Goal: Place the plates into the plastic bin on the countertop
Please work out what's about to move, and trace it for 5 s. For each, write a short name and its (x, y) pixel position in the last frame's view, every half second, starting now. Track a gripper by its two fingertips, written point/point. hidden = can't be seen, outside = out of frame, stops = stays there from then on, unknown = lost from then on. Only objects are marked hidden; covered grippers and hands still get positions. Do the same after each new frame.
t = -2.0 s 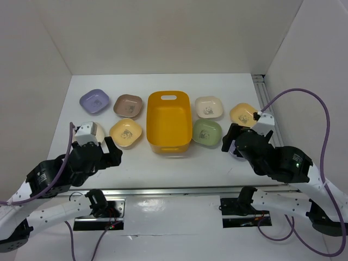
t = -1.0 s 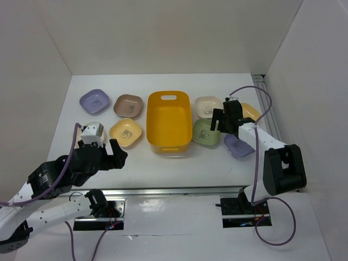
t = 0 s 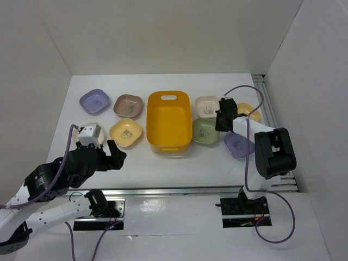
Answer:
green plate: (206, 131) (210, 120) (202, 100) (171, 119) (171, 123) stops
yellow plate: (126, 133) (126, 133) (126, 133) (126, 133) (126, 133) (126, 133) (126, 132) (125, 132) (133, 101) (171, 110) (170, 116)
robot's left gripper: (107, 153)/(126, 153) (106, 153)/(125, 153) (106, 153)/(125, 152) (101, 156)/(120, 147) (104, 158)/(119, 145) (113, 147)/(122, 134) (119, 146)/(122, 141) (119, 143)/(119, 143) (121, 113)/(121, 113) (161, 111)/(161, 111) (155, 117)/(157, 117)
robot's right gripper: (219, 129)/(219, 129) (224, 123)/(224, 123) (220, 93)/(221, 93) (183, 108)/(183, 108) (165, 104)/(182, 98) (159, 105)/(178, 96) (161, 110)/(179, 101) (163, 112)/(182, 104) (190, 97)/(210, 96) (224, 107)/(244, 112) (225, 115)/(245, 121)

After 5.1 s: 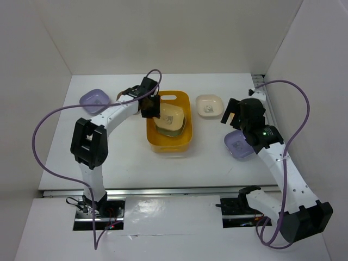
cream plate: (209, 106) (209, 106) (209, 106) (209, 105) (204, 98) (174, 93) (169, 114) (171, 124) stops
cream plate: hidden (89, 135) (89, 135) (89, 135) (89, 135) (89, 135) hidden hidden (89, 136) (90, 139) (94, 145)
yellow plate: (245, 115) (245, 115) (245, 116) (253, 120) stops
robot's left gripper: (152, 117)/(159, 117) (156, 114)/(172, 114) (148, 138)/(165, 141) (132, 144)/(151, 143) (113, 155)/(131, 146) (100, 156)/(114, 142) (97, 144)/(111, 131) (94, 149)/(107, 136) (95, 146)/(105, 132) (98, 140)/(107, 127) (103, 134)/(103, 134)
robot's right gripper: (225, 115)/(245, 121) (222, 127)/(239, 132) (216, 97)/(231, 100) (217, 105)/(219, 105) (220, 96)/(220, 96) (190, 91)/(190, 91) (181, 110)/(183, 110) (162, 109)/(179, 108) (156, 120)/(175, 114) (156, 131)/(174, 125) (160, 132)/(178, 126)

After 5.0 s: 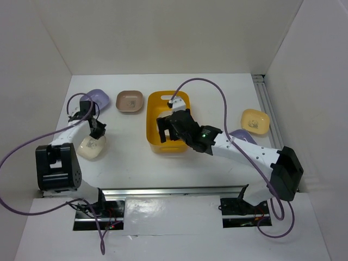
cream plate: (91, 147) (123, 122) (163, 118) (173, 118) (173, 122) (171, 123) (171, 123) (171, 123) (171, 123) (171, 123) hidden
purple plate: (240, 144) hidden (240, 144) (240, 144) (240, 144) (240, 144) (239, 144) (227, 143) (191, 105) (177, 113) (172, 121)
robot's left gripper: (103, 134)/(103, 134) (132, 110)/(132, 110) (169, 103)/(169, 103) (180, 104)/(180, 104) (177, 111)/(183, 100) (170, 110)/(183, 96) (135, 130)/(151, 120) (124, 137)/(141, 127) (118, 143)/(135, 133) (108, 139)/(125, 127) (96, 123)/(111, 109)
robot's right gripper: (160, 132)/(178, 126) (193, 120)/(213, 120) (213, 122)/(233, 127) (213, 125)/(232, 130) (219, 129)/(237, 136) (216, 135)/(234, 141) (217, 145)/(229, 149) (215, 136)/(215, 136) (185, 91)/(185, 91) (162, 107)/(162, 107) (143, 106)/(161, 104)

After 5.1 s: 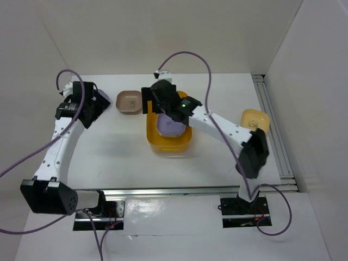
purple plate: (95, 101) (95, 101) (94, 101) (93, 100) (118, 58) (168, 100) (172, 112) (171, 122) stops
yellow plate: (255, 121) (255, 121) (255, 121) (255, 121) (255, 121) (255, 121) (255, 121) (255, 121) (247, 120) (226, 114) (191, 89)
robot's left gripper: (92, 120)/(105, 105) (81, 108)/(88, 93) (86, 117)/(93, 105) (87, 110)/(87, 110) (112, 64)/(112, 64) (159, 108)/(159, 108) (158, 113)/(158, 113) (153, 119)/(168, 116) (146, 125)/(163, 123) (121, 135)/(139, 130) (118, 138)/(135, 132)
robot's right gripper: (145, 105)/(164, 103) (161, 138)/(178, 130) (160, 141)/(176, 131) (162, 139)/(178, 130) (182, 128)/(201, 126) (222, 115)/(240, 122) (237, 118)/(252, 127) (234, 120)/(249, 128) (236, 121)/(237, 122) (211, 107)/(211, 107) (169, 87)/(169, 87)

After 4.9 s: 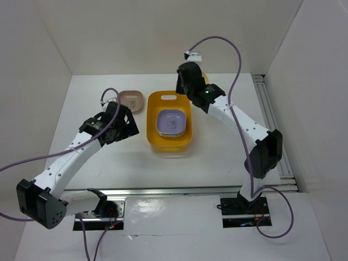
yellow plate: (196, 83) (175, 112) (171, 120) (171, 121) (171, 121) (171, 121) (171, 121) (171, 121) hidden hidden hidden
brown plate: (130, 101) (130, 101) (130, 101) (130, 101) (129, 96) (115, 83) (152, 98) (172, 117) (171, 121) stops
robot's left gripper: (117, 138)/(135, 131) (113, 138)/(130, 130) (110, 126)/(125, 116) (110, 104)/(123, 96) (117, 107)/(118, 106) (100, 98)/(100, 98) (147, 117)/(147, 117) (158, 123)/(158, 123) (146, 120)/(162, 113) (111, 143)/(129, 139) (96, 157)/(114, 154)
robot's right gripper: (180, 84)/(180, 84) (158, 112)/(158, 112) (141, 113)/(161, 112) (147, 126)/(166, 120) (151, 128)/(171, 122) (162, 126)/(182, 122) (194, 114)/(215, 114) (198, 115)/(219, 115) (190, 119)/(211, 118) (195, 130)/(216, 127) (212, 143)/(232, 141)

